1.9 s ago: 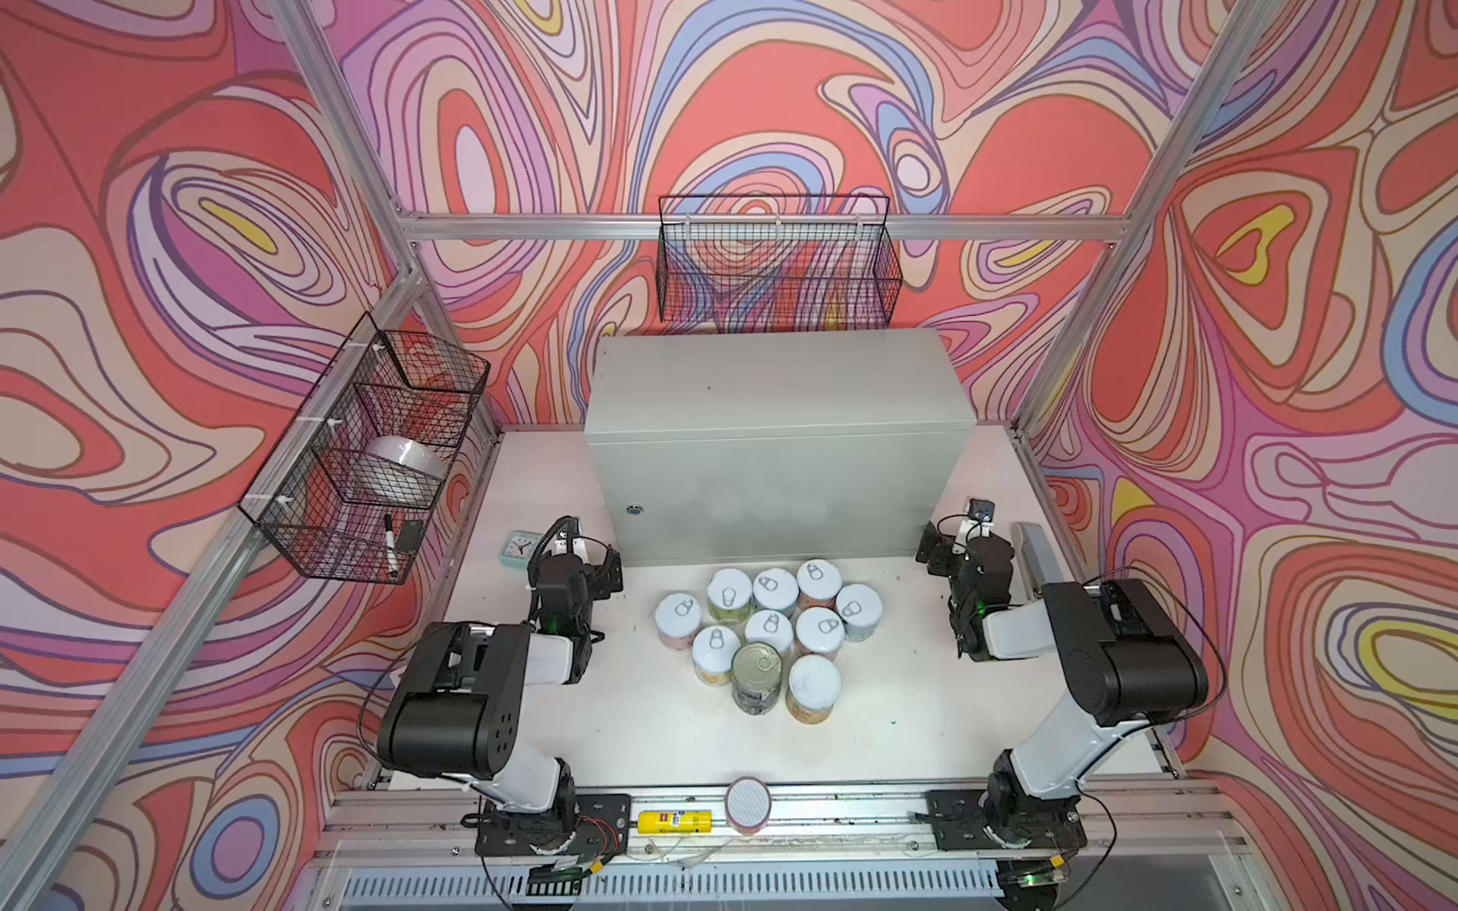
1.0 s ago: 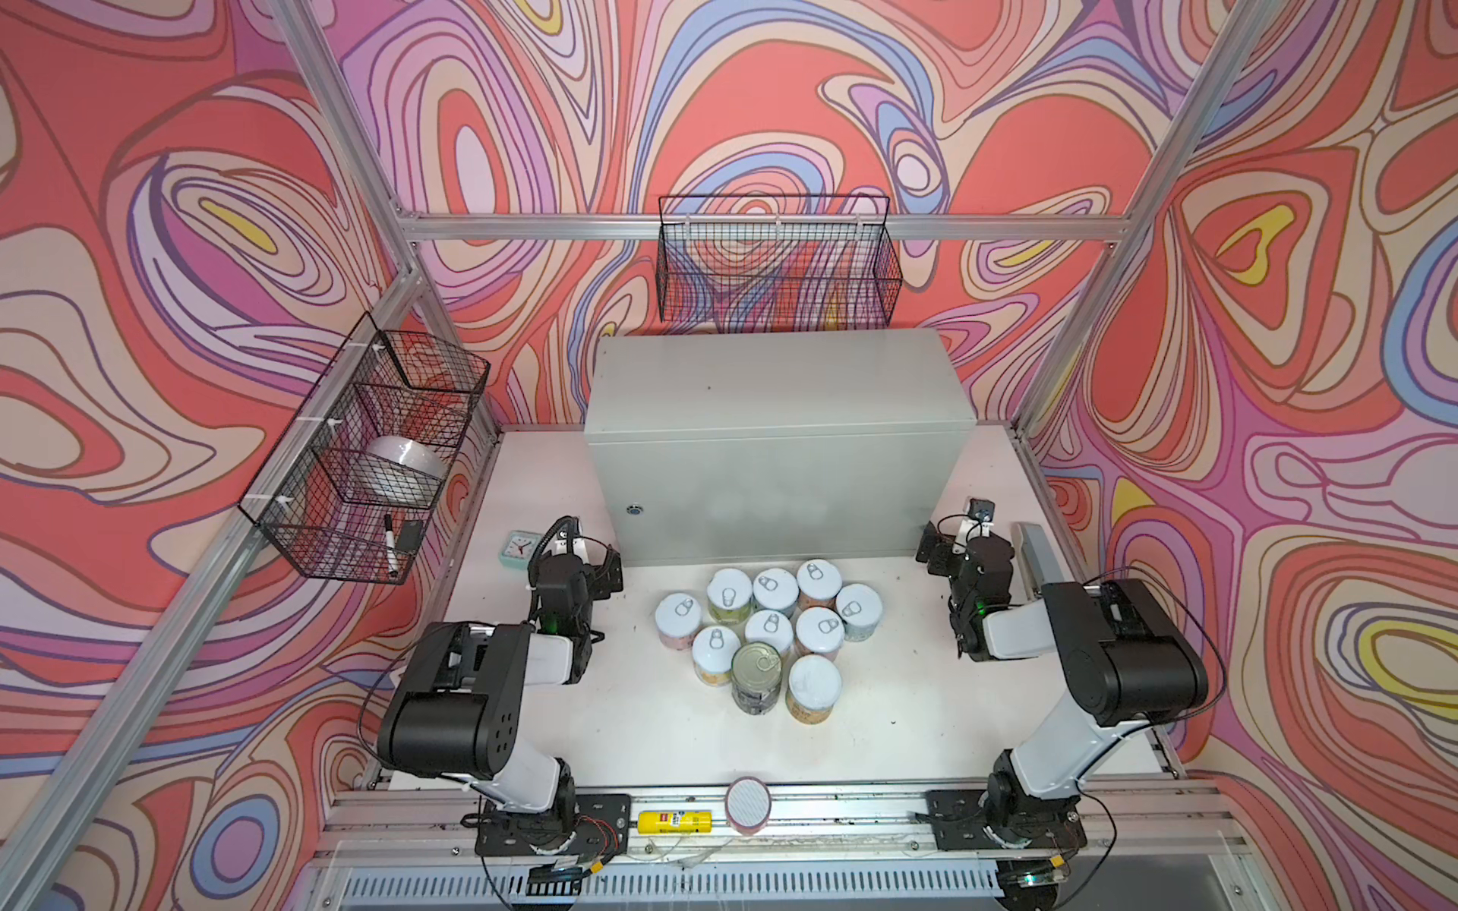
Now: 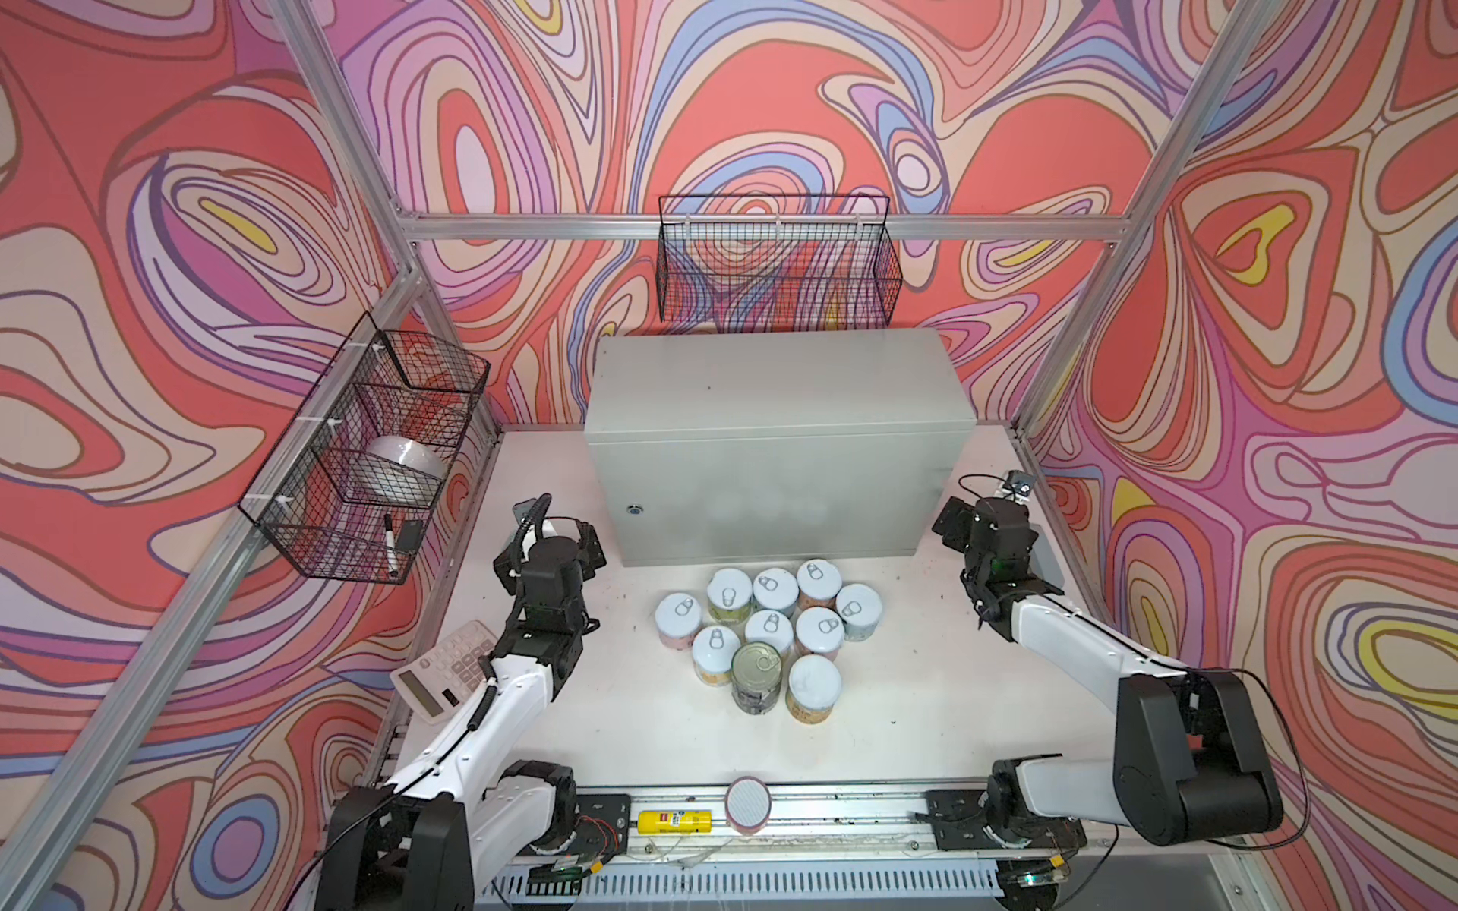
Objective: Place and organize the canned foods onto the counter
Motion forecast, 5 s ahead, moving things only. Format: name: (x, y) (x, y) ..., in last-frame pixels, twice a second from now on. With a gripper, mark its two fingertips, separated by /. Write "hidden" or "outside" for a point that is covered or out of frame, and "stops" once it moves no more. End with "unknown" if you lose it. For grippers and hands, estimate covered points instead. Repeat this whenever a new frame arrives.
robot's left gripper: (516, 544)/(577, 523) (570, 566)/(635, 556) (667, 617)/(727, 644) (722, 641)/(778, 677) (734, 648)/(788, 684) (725, 657)/(778, 688) (729, 656)/(782, 685) (729, 653)/(784, 682) (737, 643)/(791, 670) (739, 642)/(791, 666) (738, 662)/(791, 689)
robot's right gripper: (952, 500)/(1005, 522) (889, 554)/(943, 561) (863, 590)/(916, 590) (863, 594)/(916, 594) (860, 594)/(913, 594) (860, 596)/(913, 596) (859, 596)/(912, 596) (855, 596)/(908, 597) (854, 597)/(907, 598) stops

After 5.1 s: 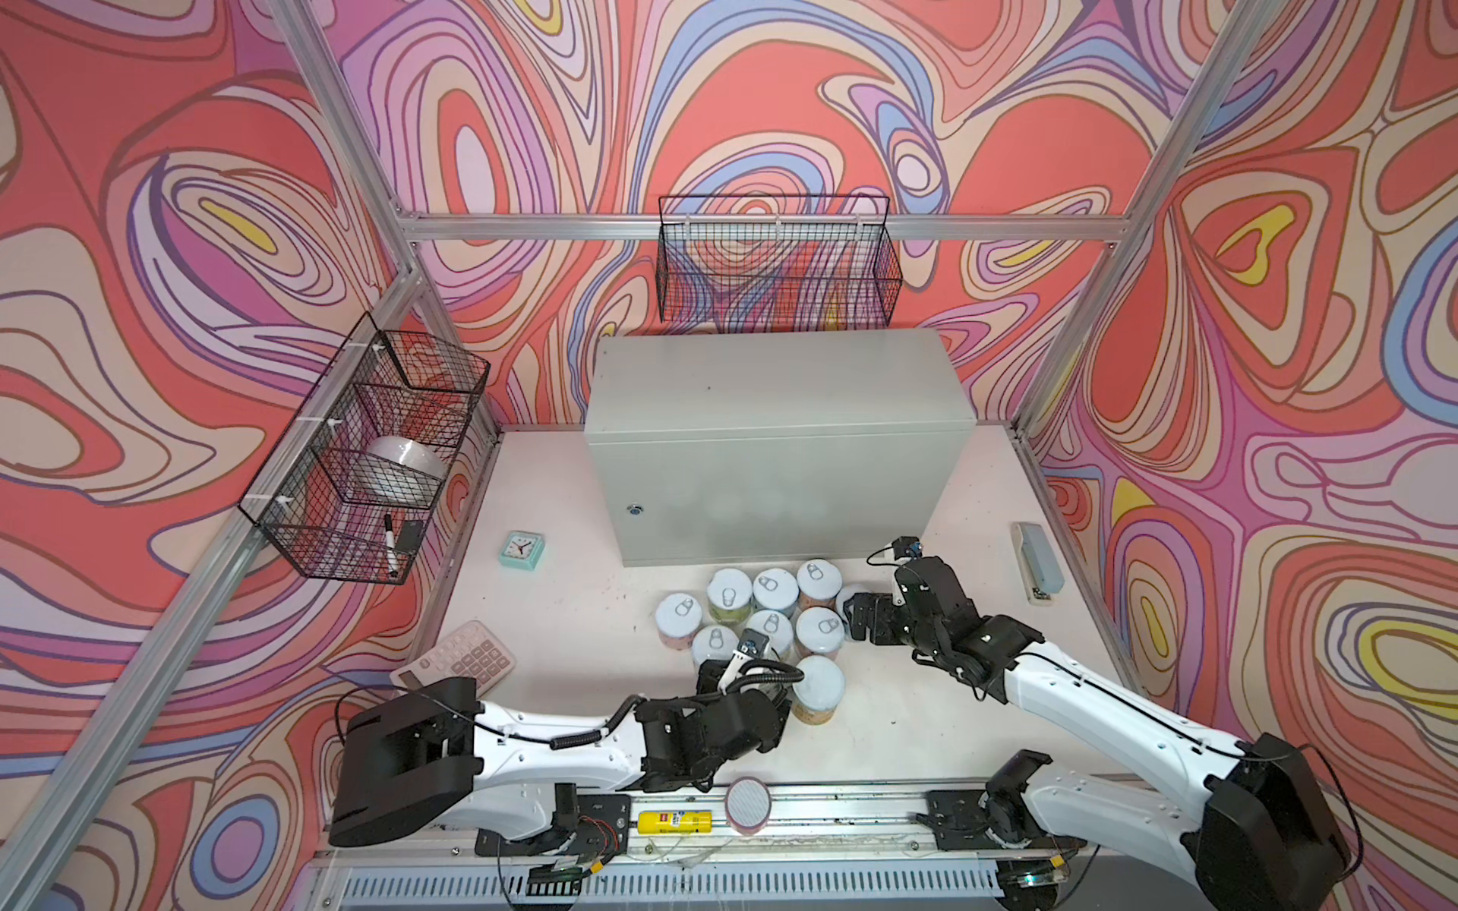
dark blue tin can: (761, 683) (768, 682) (776, 682) (777, 666) (761, 608) (667, 440) (636, 376) stops
robot's left gripper: (738, 664)/(789, 691) (745, 668)/(796, 691) (760, 664)/(802, 681) (761, 663)/(804, 681) (743, 626)/(789, 648) (649, 447)/(709, 456) (605, 385)/(665, 388) (603, 376)/(655, 373) (611, 371)/(662, 367) (607, 347)/(675, 341) (585, 316)/(659, 315)
robot's right gripper: (845, 606)/(896, 606) (838, 607)/(889, 606) (837, 605)/(887, 604) (835, 607)/(885, 605) (834, 605)/(883, 604) (823, 551)/(874, 552) (821, 519)/(875, 520) (828, 492)/(883, 493) stops

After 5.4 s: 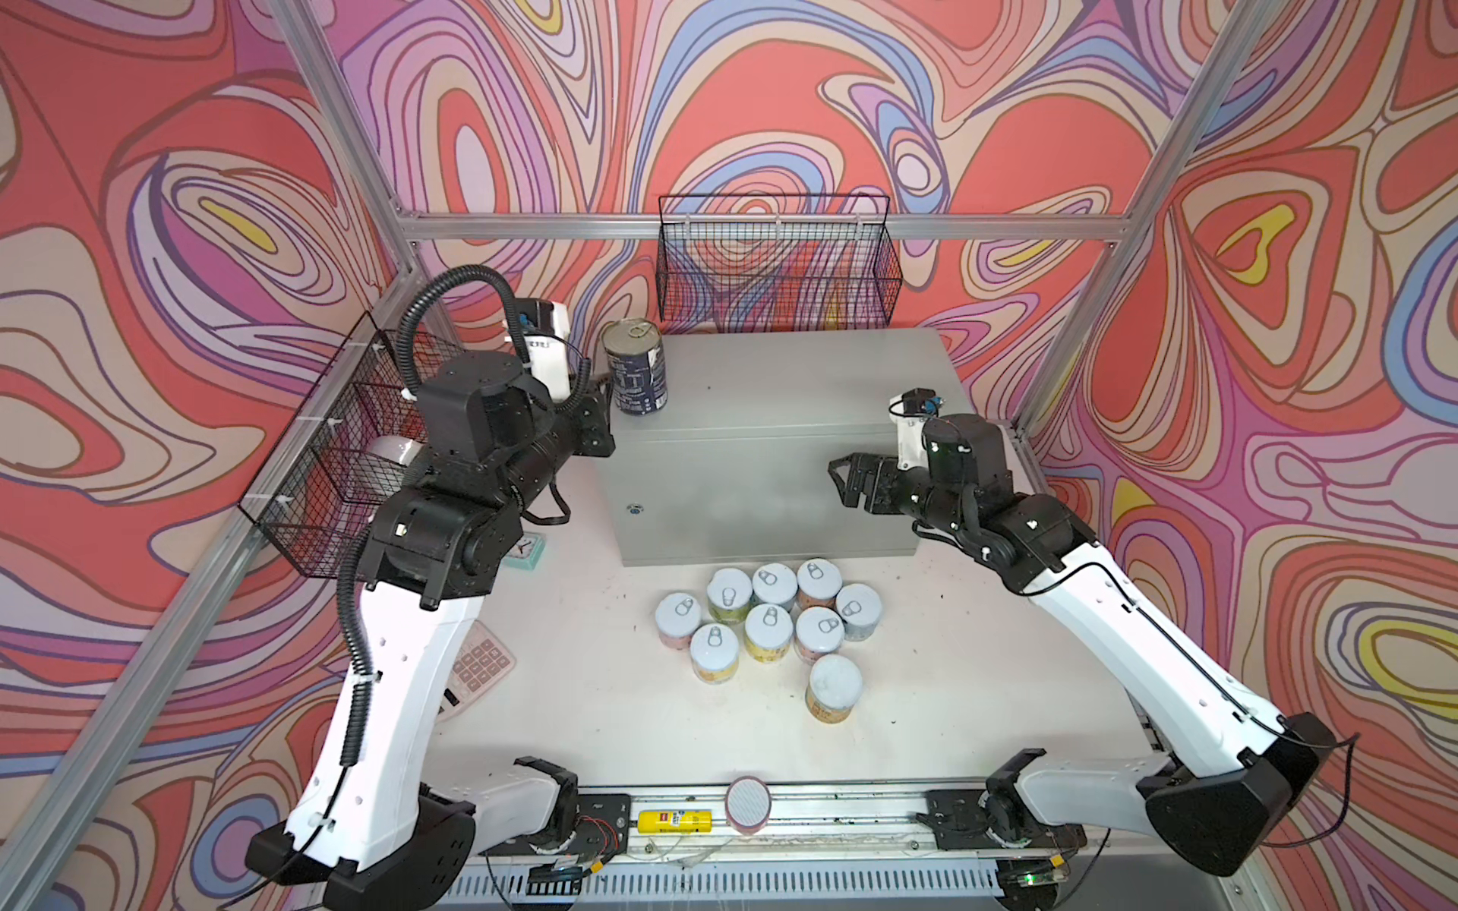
dark blue tin can: (636, 367) (636, 366) (638, 360) (640, 355) (642, 355) (636, 347) (630, 335) stops
robot's left gripper: (592, 377)/(615, 378) (638, 409)/(664, 409) (631, 392)/(659, 392) (610, 385)/(676, 383) (616, 373)/(679, 371) (604, 361)/(662, 360) (598, 342)/(654, 340) (605, 337)/(661, 335) (592, 348)/(657, 350) (574, 370)/(646, 373) (596, 508)/(667, 519)
robot's right gripper: (831, 466)/(883, 468) (826, 466)/(878, 467) (827, 463)/(879, 464) (826, 462)/(878, 464) (825, 460)/(877, 461) (824, 458)/(876, 458) (816, 461)/(867, 463) (813, 457)/(863, 459) (809, 456)/(860, 458) (815, 462)/(866, 462) (824, 558)/(875, 542)

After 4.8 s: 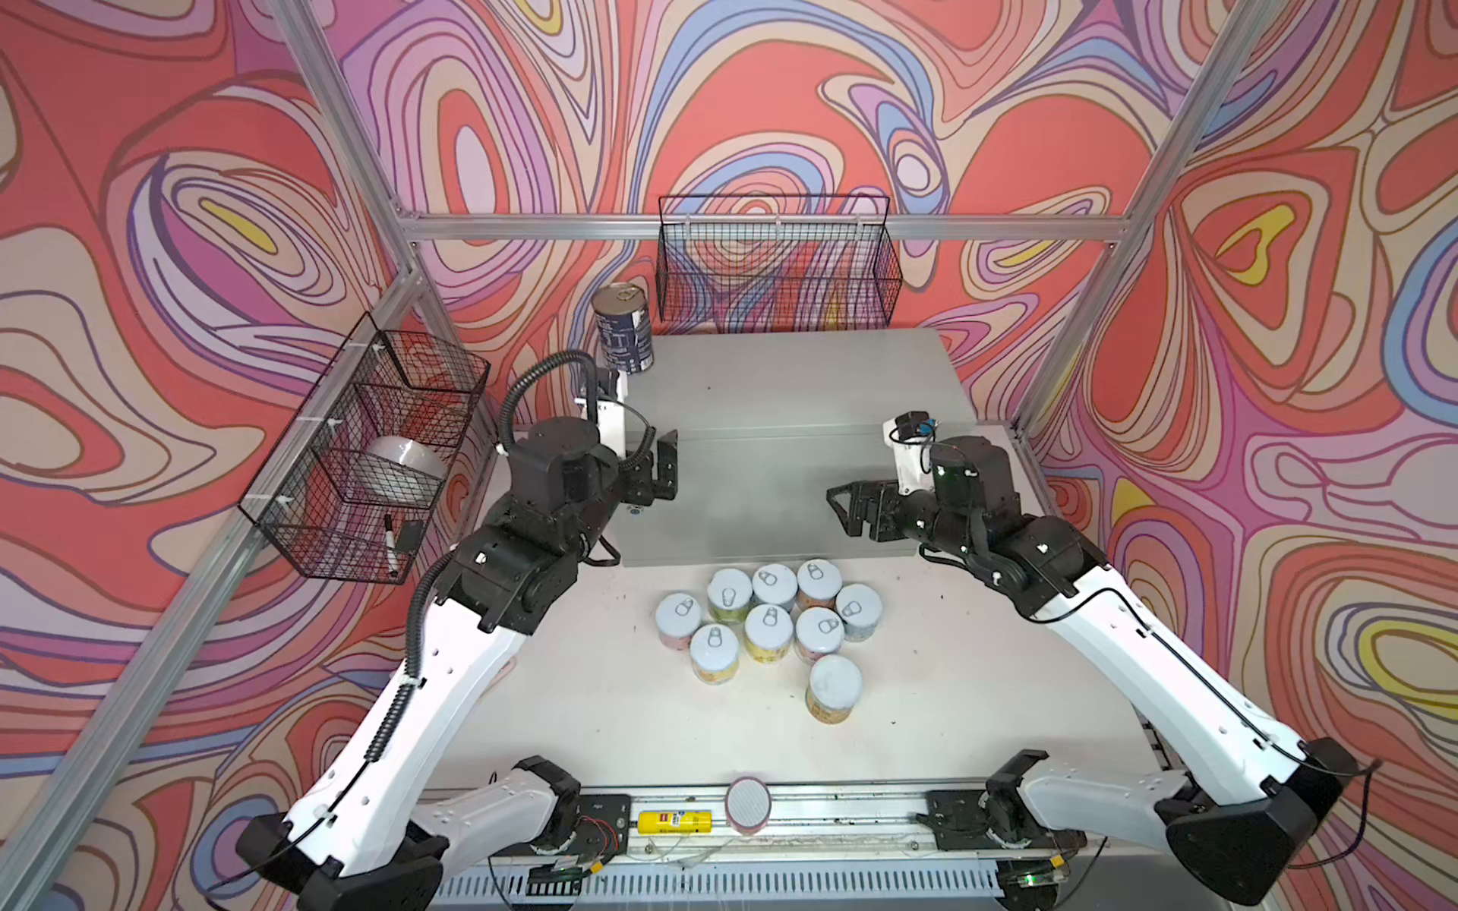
yellow can with white lid: (834, 688) (834, 688) (834, 688) (834, 688) (834, 688) (834, 688) (831, 688) (828, 688) (823, 687) (799, 633) (756, 517)
robot's left gripper: (600, 422)/(675, 433) (587, 543)/(656, 553) (613, 585)/(678, 598) (634, 599)/(698, 617) (633, 600)/(697, 616) (635, 601)/(699, 618) (637, 603)/(701, 619) (635, 607)/(698, 621) (628, 604)/(692, 617) (598, 572)/(670, 584) (551, 531)/(625, 528)
robot's right gripper: (827, 494)/(879, 488) (826, 636)/(877, 606) (817, 703)/(879, 677) (832, 719)/(891, 702) (818, 709)/(874, 697) (798, 703)/(851, 688) (797, 701)/(848, 685) (798, 697)/(843, 683) (797, 698)/(838, 684) (763, 671)/(807, 651) (743, 533)/(791, 513)

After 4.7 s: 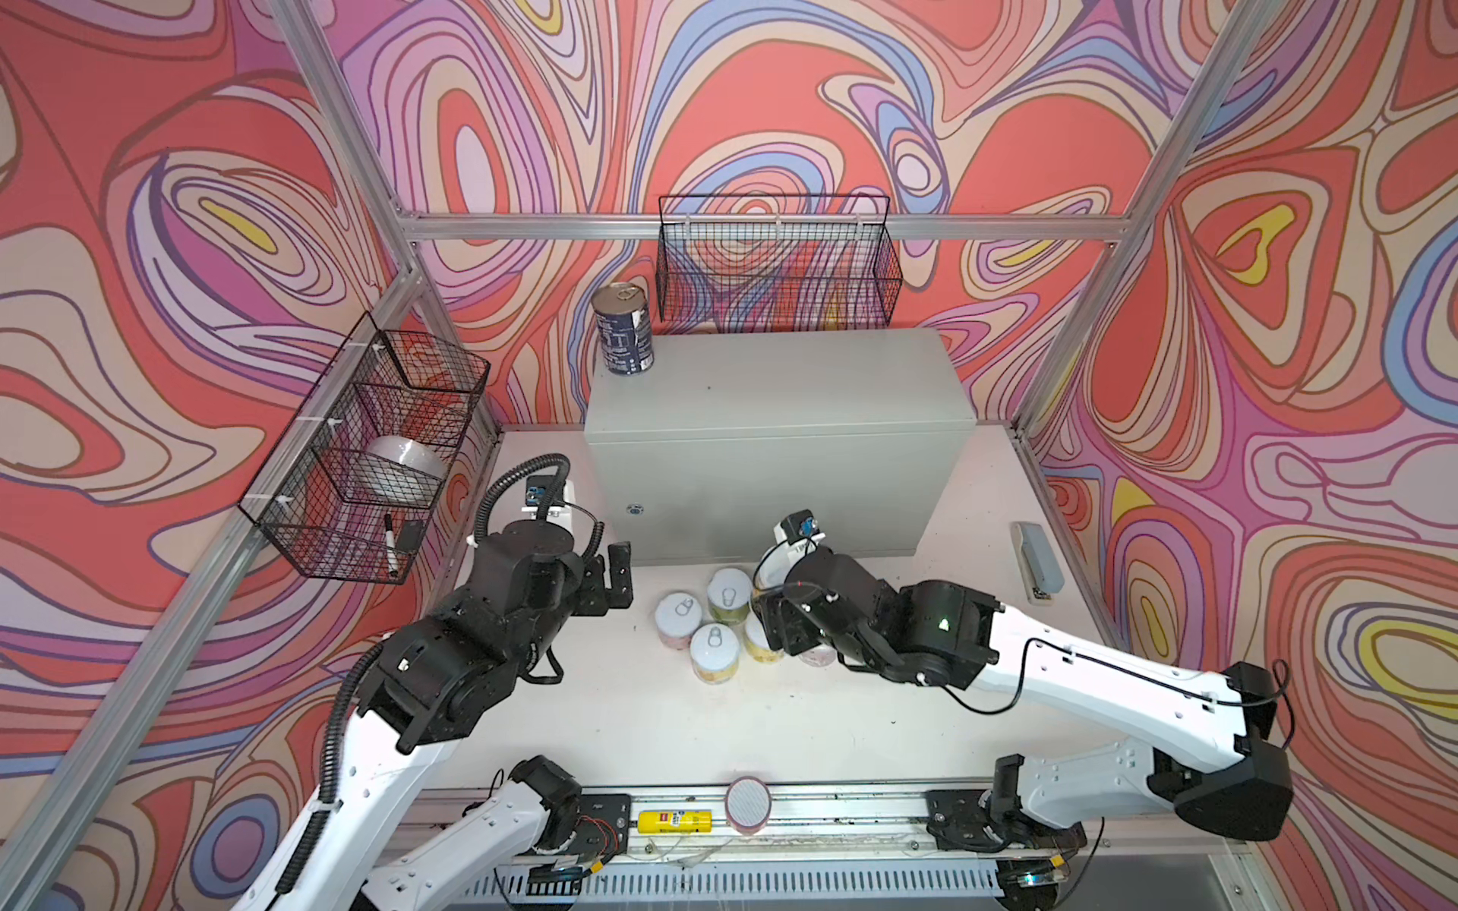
yellow can with white lid: (781, 588) (734, 455) (748, 409) (763, 387) (766, 380) (765, 380) (765, 380) (765, 380) (765, 380) (743, 378) (699, 383)
robot's left gripper: (554, 546)/(631, 547) (558, 519)/(628, 516) (579, 498)/(635, 491) (578, 497)/(635, 489) (575, 499)/(633, 491) (573, 500)/(631, 492) (573, 497)/(631, 490) (532, 468)/(600, 461) (531, 428)/(600, 419) (521, 401)/(588, 389) (528, 420)/(591, 407)
robot's right gripper: (755, 605)/(801, 586) (711, 483)/(759, 459) (726, 429)/(773, 408) (742, 395)/(789, 382) (743, 391)/(788, 381) (729, 376)/(787, 366) (744, 340)/(806, 332) (822, 331)/(890, 325) (805, 374)/(871, 366) (772, 386)/(831, 376) (728, 382)/(783, 372)

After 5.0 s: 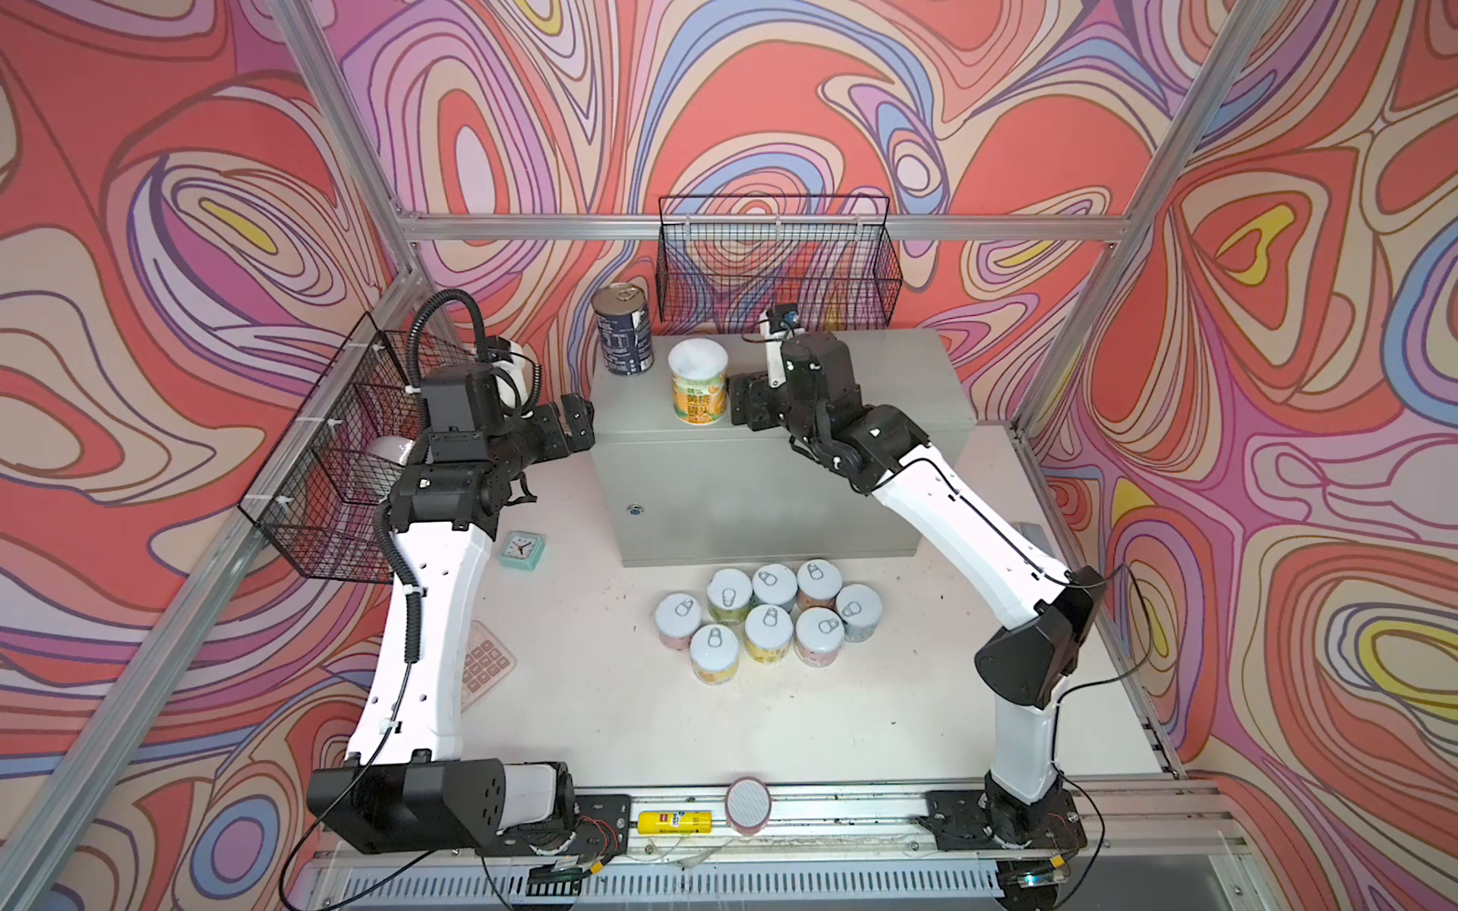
yellow can with white lid: (699, 383) (665, 385) (665, 385) (647, 381) (633, 377) stops
robot's left gripper: (528, 420)/(591, 407) (539, 433)/(598, 419) (538, 430)/(599, 417) (542, 435)/(601, 423) (543, 436)/(601, 424) (542, 436)/(601, 424) (542, 436)/(601, 423) (542, 436)/(601, 424) (535, 441)/(597, 427) (574, 505)/(642, 502) (625, 592)/(689, 605)
robot's right gripper: (728, 382)/(783, 372) (712, 392)/(768, 384) (702, 405)/(754, 392) (675, 403)/(724, 390) (653, 405)/(700, 390) (654, 401)/(703, 386) (659, 397)/(709, 382) (653, 397)/(702, 382) (660, 404)/(709, 387) (748, 462)/(801, 441) (806, 588)/(856, 572)

